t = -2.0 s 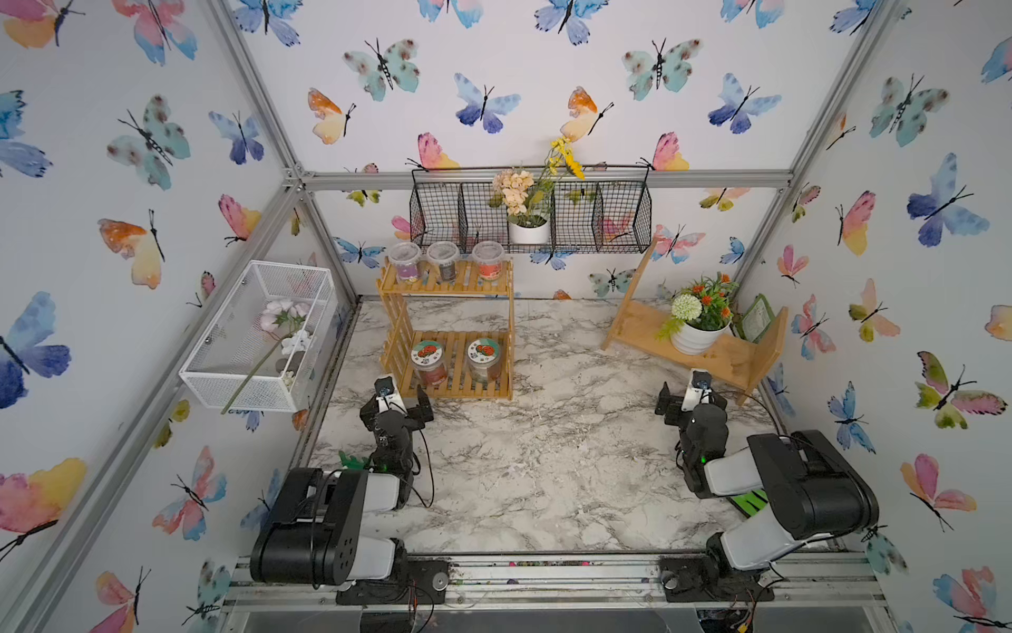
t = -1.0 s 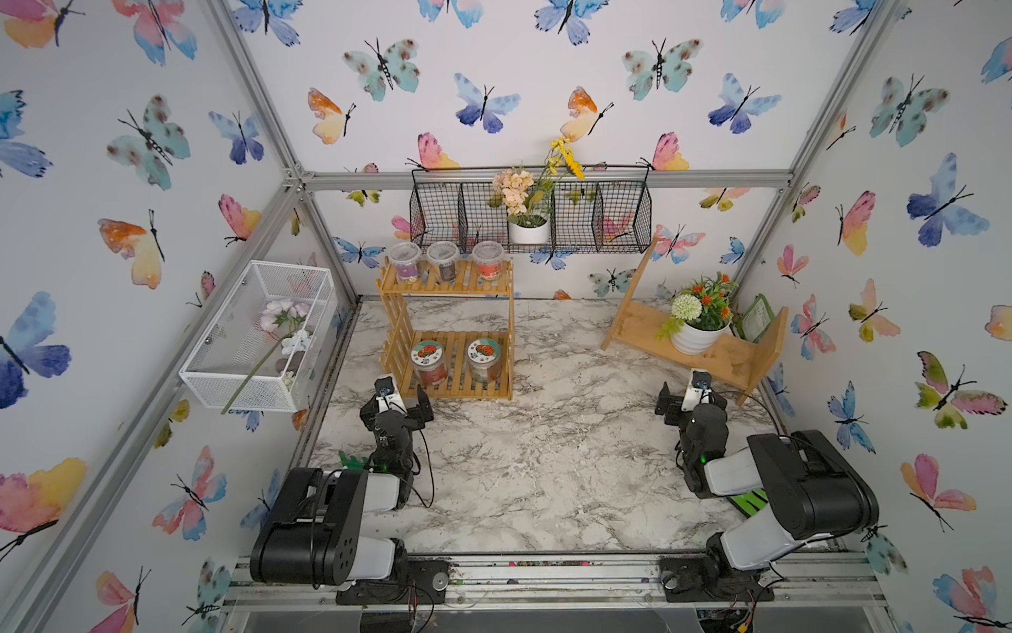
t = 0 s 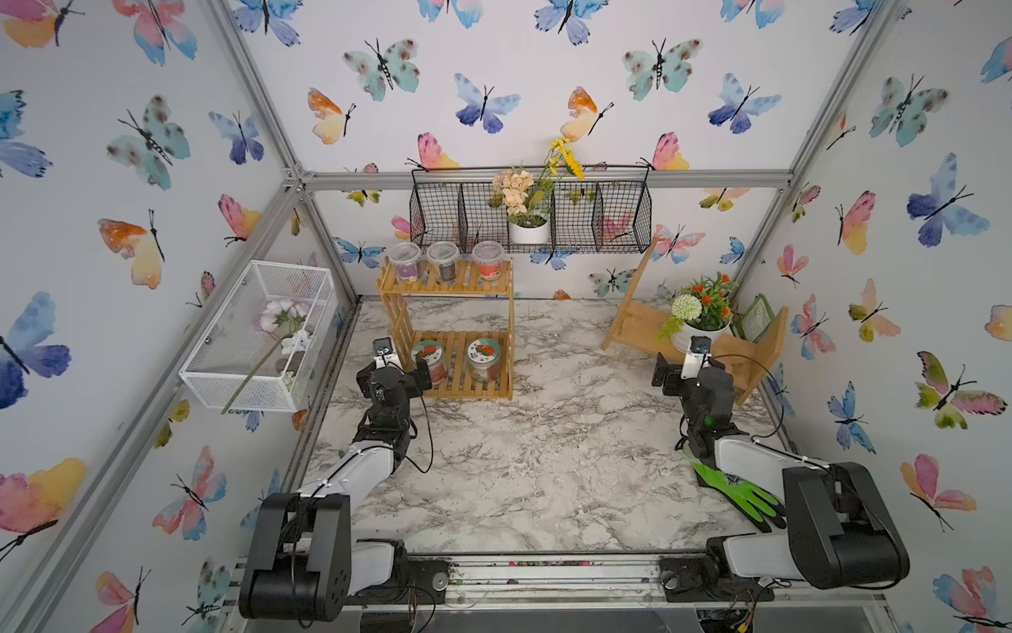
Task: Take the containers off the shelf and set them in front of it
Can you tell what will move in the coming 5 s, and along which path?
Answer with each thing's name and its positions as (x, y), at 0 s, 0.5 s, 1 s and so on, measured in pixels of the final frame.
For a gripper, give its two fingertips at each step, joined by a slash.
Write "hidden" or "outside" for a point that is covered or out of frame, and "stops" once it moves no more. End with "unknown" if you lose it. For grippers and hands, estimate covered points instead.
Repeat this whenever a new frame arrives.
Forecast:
two-tier bamboo shelf: (449, 328) (449, 328) (449, 328) (449, 328) (449, 328) (452, 328) (465, 332) (482, 336) (496, 339) (523, 343) (547, 343)
clear container with red contents: (489, 260) (489, 260) (489, 260) (489, 260) (489, 260) (491, 260) (506, 262) (523, 266) (538, 266) (566, 271) (595, 274)
clear container with dark contents: (443, 260) (443, 260) (443, 260) (443, 260) (443, 260) (445, 260) (458, 265) (477, 269) (492, 271) (520, 275) (547, 275)
clear container with purple contents: (405, 261) (405, 261) (405, 261) (405, 261) (405, 261) (407, 262) (420, 268) (437, 274) (452, 275) (482, 279) (508, 277)
jar with tomato-print lid: (428, 361) (428, 361) (428, 361) (428, 361) (428, 361) (431, 362) (446, 368) (461, 373) (474, 375) (498, 380) (520, 378)
jar with carrot-print lid: (484, 358) (484, 358) (484, 358) (484, 358) (484, 358) (487, 358) (501, 362) (518, 366) (531, 366) (555, 370) (577, 372)
robot's left gripper: (375, 365)/(418, 357) (382, 366)/(424, 358) (387, 372)/(429, 365) (388, 373)/(430, 365) (389, 376)/(431, 369) (389, 372)/(431, 365) (387, 369)/(429, 361) (394, 362)/(434, 355) (426, 363)/(447, 361) (453, 365)/(469, 366) (477, 364)/(493, 365)
robot's right gripper: (659, 351)/(700, 352) (561, 338)/(595, 327) (501, 337)/(534, 329) (484, 345)/(514, 342) (497, 345)/(518, 344) (502, 350)/(515, 349) (522, 352)/(532, 352) (541, 355)/(551, 355) (557, 356)/(566, 356) (583, 363)/(592, 364) (607, 365)/(615, 366)

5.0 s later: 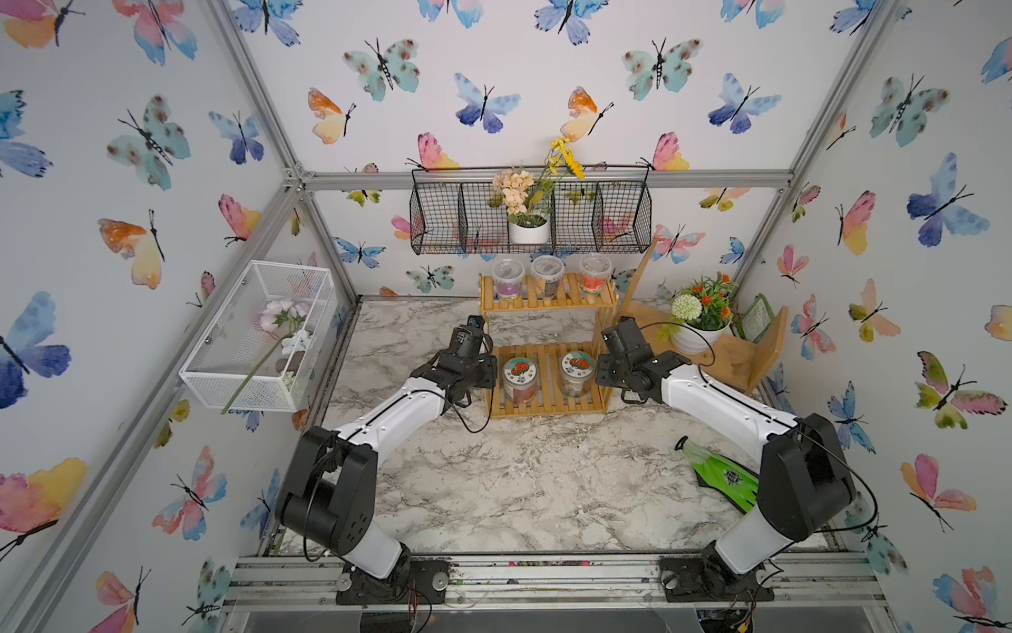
clear container with red contents: (595, 274) (600, 276) (601, 277) (601, 277) (601, 277) (601, 277) (601, 277) (601, 277) (601, 277) (610, 285) (619, 328)
robot's left gripper: (477, 364)/(493, 365) (480, 366)/(496, 368) (468, 368)/(498, 371) (461, 344)/(502, 347) (470, 351)/(509, 357) stops
robot's right gripper: (607, 365)/(615, 366) (610, 370)/(622, 372) (610, 372)/(636, 376) (610, 336)/(649, 336) (592, 287)/(634, 278) (586, 275)/(628, 265) (581, 273)/(621, 264) (582, 272)/(614, 265) (583, 272)/(611, 265) (593, 278)/(622, 272) (602, 330)/(630, 321)

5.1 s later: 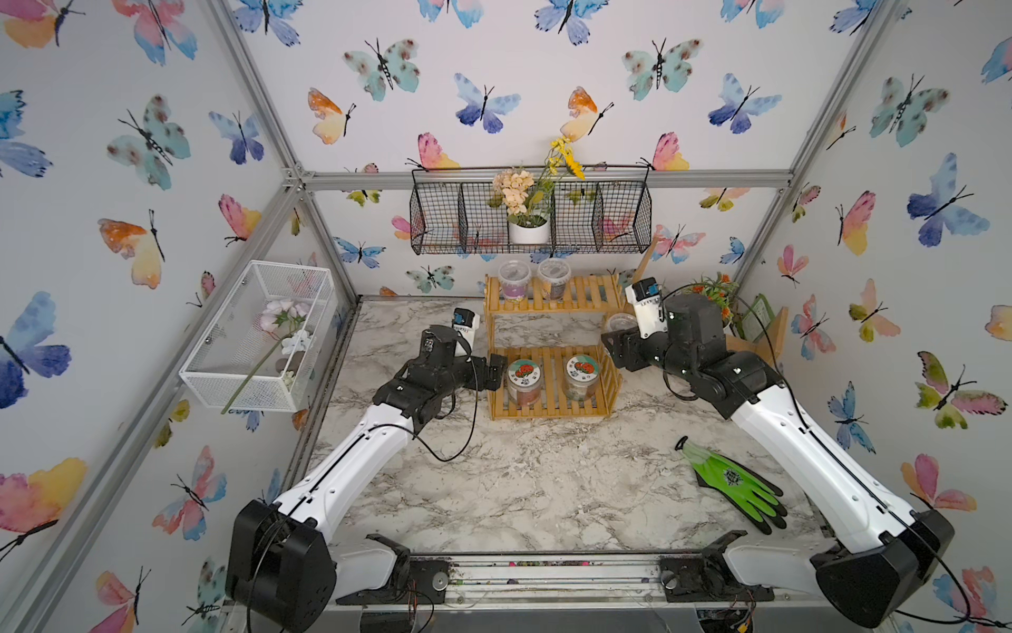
clear container with red contents: (620, 334) (604, 386) (593, 419) (595, 431) stops
robot's right gripper: (602, 338)/(630, 328) (586, 393)/(611, 379) (578, 424)/(603, 411) (577, 430)/(602, 419) (580, 434)/(605, 426) (582, 437)/(607, 430) (580, 432)/(607, 426) (577, 426)/(614, 418) (558, 383)/(596, 368) (558, 320)/(596, 304) (548, 282)/(584, 264)

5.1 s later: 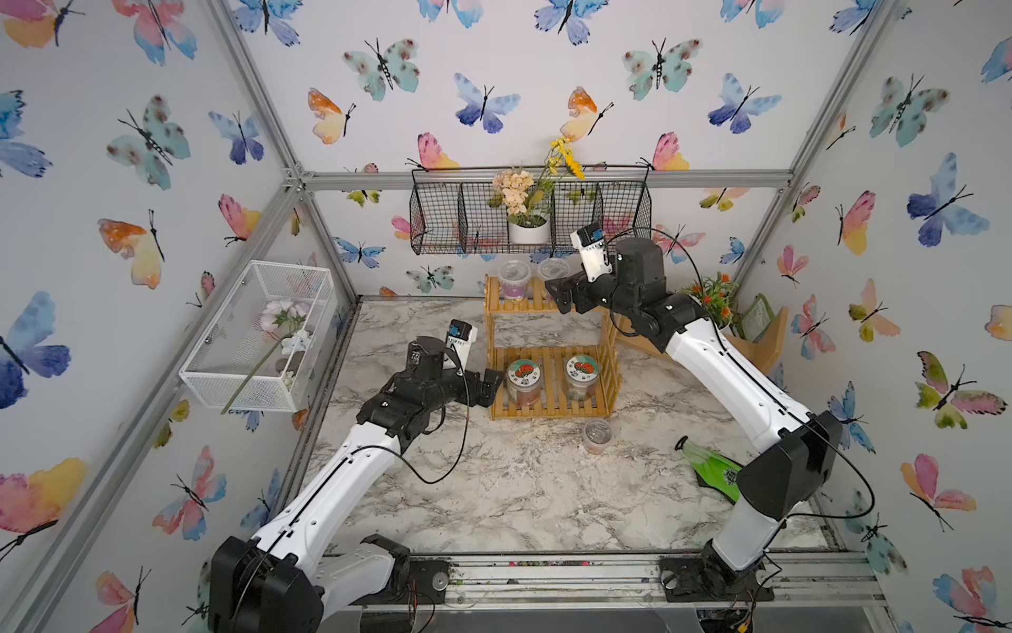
clear container with dark contents: (553, 279) (553, 279) (553, 279) (553, 279) (561, 280) (571, 282) (580, 321) (565, 382) (555, 414) (548, 435) (547, 437)
robot's left gripper: (465, 363)/(503, 375) (465, 359)/(503, 372) (465, 360)/(503, 372) (464, 359)/(502, 371) (464, 359)/(502, 371) (464, 359)/(502, 370) (464, 358)/(502, 370) (462, 361)/(500, 373) (460, 367)/(498, 379) (457, 377)/(495, 389) (454, 384)/(493, 395)
robot's right gripper: (545, 283)/(580, 264) (537, 283)/(570, 264) (531, 279)/(563, 260) (536, 273)/(559, 259) (538, 274)/(561, 261) (552, 278)/(576, 264) (560, 325)/(582, 308) (544, 391)/(562, 371) (531, 428)/(549, 407) (533, 436)/(553, 419) (533, 438)/(553, 422)

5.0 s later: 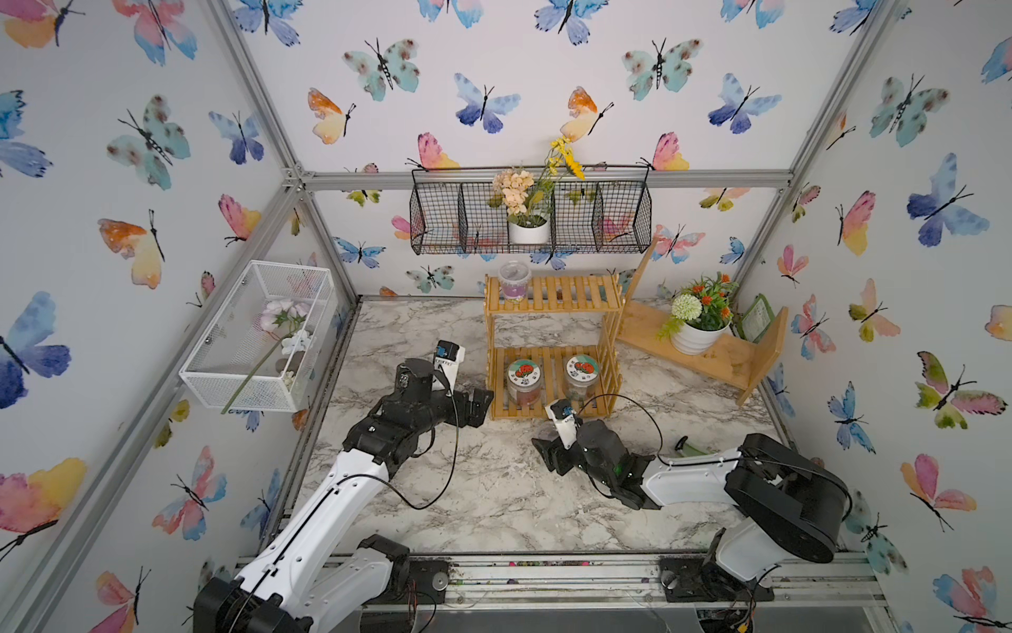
robot's left gripper: (454, 384)/(493, 395) (454, 385)/(492, 396) (454, 385)/(492, 396) (453, 385)/(492, 396) (460, 356)/(498, 368) (473, 308)/(512, 325) (487, 278)/(524, 296) (499, 268)/(533, 287) stops
robot's right gripper: (533, 438)/(553, 423) (529, 432)/(550, 418) (527, 430)/(550, 415) (525, 433)/(556, 413) (526, 413)/(560, 392) (546, 391)/(579, 370) (567, 375)/(597, 358) (583, 363)/(612, 349) stops

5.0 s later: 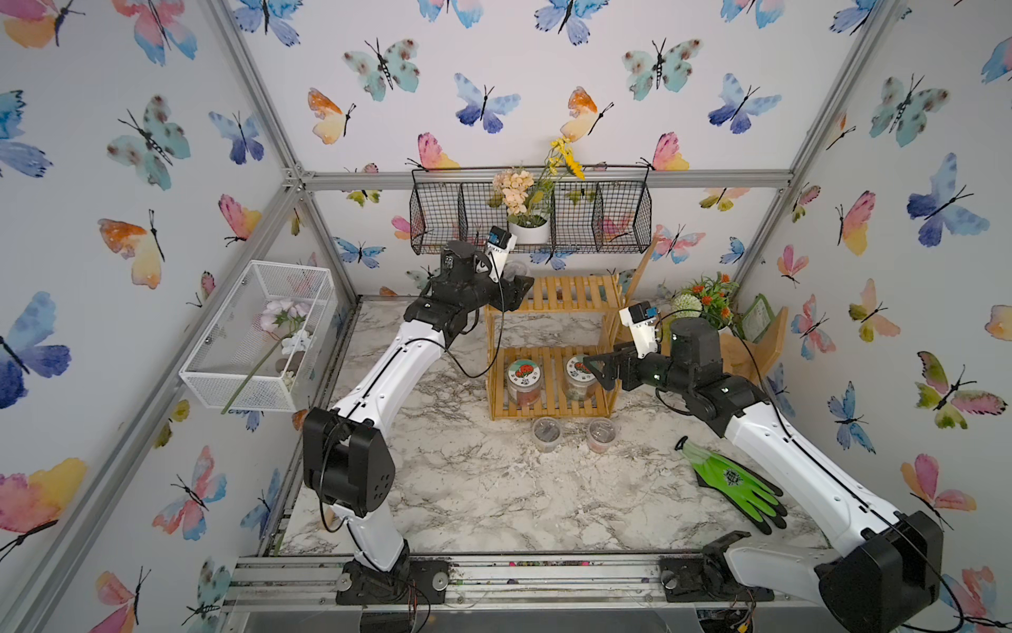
clear container with purple contents: (514, 279) (514, 296) (510, 339) (504, 384) (500, 416) (496, 428) stops
robot's left gripper: (505, 266)/(530, 279) (509, 275)/(536, 292) (507, 324)/(534, 344) (500, 375)/(527, 396) (491, 404)/(518, 420) (486, 417)/(513, 429) (482, 425)/(509, 434) (479, 423)/(506, 431) (472, 421)/(505, 429) (466, 418)/(505, 426) (466, 396)/(507, 405)
robot's right gripper: (585, 361)/(614, 348) (585, 363)/(611, 349) (590, 375)/(615, 361) (594, 388)/(620, 374) (597, 395)/(623, 381) (601, 395)/(626, 382) (601, 394)/(627, 381) (603, 394)/(629, 381) (603, 395)/(630, 382) (602, 396)/(629, 383) (592, 382)/(622, 371)

